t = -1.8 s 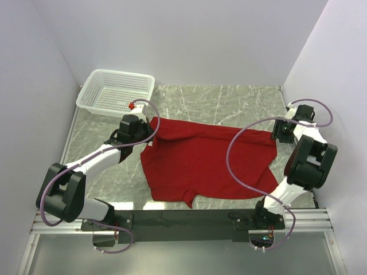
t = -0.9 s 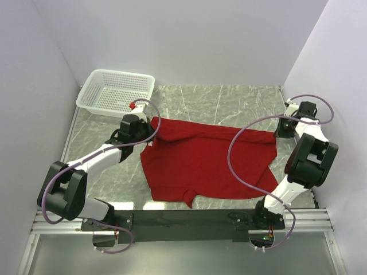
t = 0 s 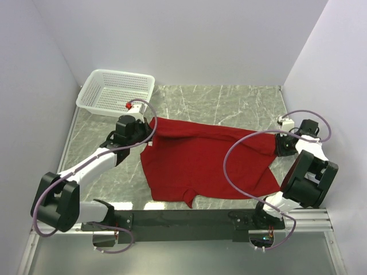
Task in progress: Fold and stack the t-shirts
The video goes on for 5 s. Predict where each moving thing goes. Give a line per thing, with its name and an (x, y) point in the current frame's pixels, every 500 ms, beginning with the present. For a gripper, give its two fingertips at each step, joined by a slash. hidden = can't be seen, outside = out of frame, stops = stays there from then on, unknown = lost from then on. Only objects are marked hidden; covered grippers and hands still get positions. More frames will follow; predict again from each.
robot's left gripper: (155, 132)/(155, 132) (155, 139)/(155, 139) (140, 140)/(153, 138) (142, 139)/(155, 137) (148, 142)/(155, 141) (155, 131)/(165, 130) (172, 133)/(181, 134) (178, 133)/(181, 133) (176, 133)/(176, 133) (181, 145)/(182, 146) (167, 149)/(177, 153)
robot's right gripper: (275, 153)/(278, 152) (269, 151)/(273, 151) (267, 145)/(271, 145) (265, 142)/(268, 143) (273, 149)/(273, 149) (273, 154)/(273, 154) stops

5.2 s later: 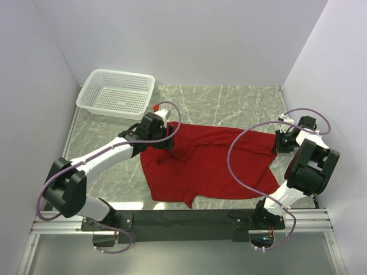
robot's left gripper: (161, 142)/(174, 145) (156, 155)/(167, 157) (163, 155)/(165, 155) (168, 168)/(175, 172) (153, 146)/(167, 150) (141, 154)/(155, 150) (138, 157)/(150, 151) (136, 160)/(148, 154) (136, 162)/(148, 156) (137, 164)/(149, 158) (142, 148)/(154, 144)
robot's right gripper: (272, 151)/(272, 151) (272, 151)/(272, 151) (272, 151)/(272, 151) (272, 152)/(274, 152) (265, 149)/(270, 147) (205, 160)/(204, 154) (187, 163)/(186, 158) (185, 161)/(184, 158) (185, 157)/(185, 157) (191, 163)/(191, 163) (210, 149)/(212, 143)

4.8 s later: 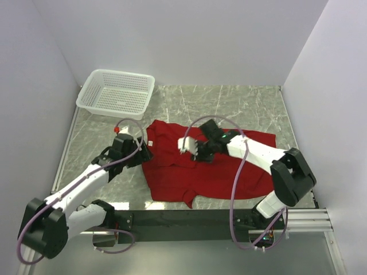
red t-shirt: (208, 163) (208, 163) (208, 163) (208, 163) (208, 163) (207, 160) (205, 156) stops
robot's left gripper: (139, 160)/(152, 155) (151, 131)/(160, 128) (153, 124)/(161, 121) (158, 124)/(158, 124) (157, 122)/(157, 122) (156, 121)/(156, 121) (150, 118)/(150, 118) (147, 112)/(155, 110) (145, 122)/(153, 119) (148, 141)/(156, 138) (152, 141)/(159, 138)
robot's right gripper: (199, 161)/(199, 155) (248, 135)/(254, 134) (264, 140)/(270, 142) (269, 136)/(275, 139) (272, 136)/(277, 139) (272, 136)/(272, 136) (271, 124)/(271, 124) (266, 115)/(275, 116) (262, 135)/(269, 136) (261, 137)/(267, 138) (262, 138)/(265, 138)

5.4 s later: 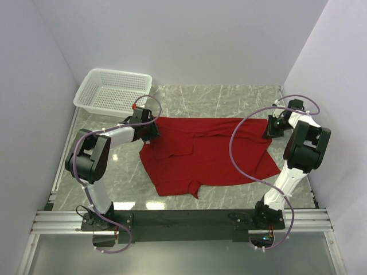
robot's left gripper: (153, 137)/(160, 135) (153, 138)/(160, 135) (153, 137)/(160, 135) (149, 128)/(159, 124) (140, 164)/(150, 158) (152, 180)/(158, 174) (155, 179)/(155, 179) (152, 176)/(152, 176) (151, 174)/(151, 174) (145, 165)/(145, 165) (146, 169)/(146, 169)
robot's right gripper: (263, 137)/(263, 137) (267, 133)/(267, 133) (272, 133)/(273, 133) (274, 135)/(282, 134) (270, 162)/(277, 162) (267, 164)/(274, 164) (269, 168)/(275, 168) (276, 170)/(283, 169) (278, 172)/(278, 172) (285, 168)/(285, 168) (276, 180)/(276, 180)

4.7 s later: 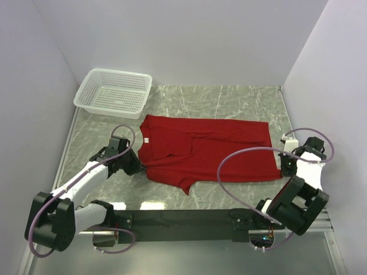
robot's left gripper: (146, 168)/(146, 168) (147, 167)/(148, 166) (147, 147)/(155, 143) (149, 173)/(156, 170) (143, 172)/(152, 166) (127, 165)/(137, 156) (123, 171)/(132, 161) (125, 171)/(134, 161) (140, 169)/(150, 162) (153, 169)/(164, 166) (165, 166)/(172, 163)
robot's right gripper: (281, 175)/(281, 175) (275, 176)/(275, 176) (269, 171)/(269, 171) (275, 166)/(280, 166) (252, 161)/(258, 153) (210, 191)/(202, 179) (190, 192)/(182, 184) (178, 185)/(178, 185) (196, 158)/(196, 158) (200, 150)/(200, 150) (199, 152)/(200, 152)

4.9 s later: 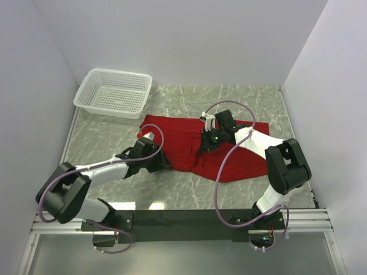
robot's left gripper: (163, 167)/(171, 164) (170, 162)/(172, 161) (172, 161)/(172, 161) (168, 163)/(174, 159) (169, 173)/(175, 169) (173, 173)/(174, 172) (175, 166)/(175, 166) (173, 167)/(173, 167) (172, 169)/(172, 169) stops
robot's right gripper: (199, 152)/(200, 152) (199, 152)/(199, 152) (199, 155)/(202, 153) (200, 159)/(202, 152) (201, 163)/(203, 156) (208, 164)/(210, 157) (239, 163)/(244, 156) (279, 169)/(288, 166) (270, 168)/(276, 166) (265, 159)/(271, 157) (266, 160)/(271, 158)

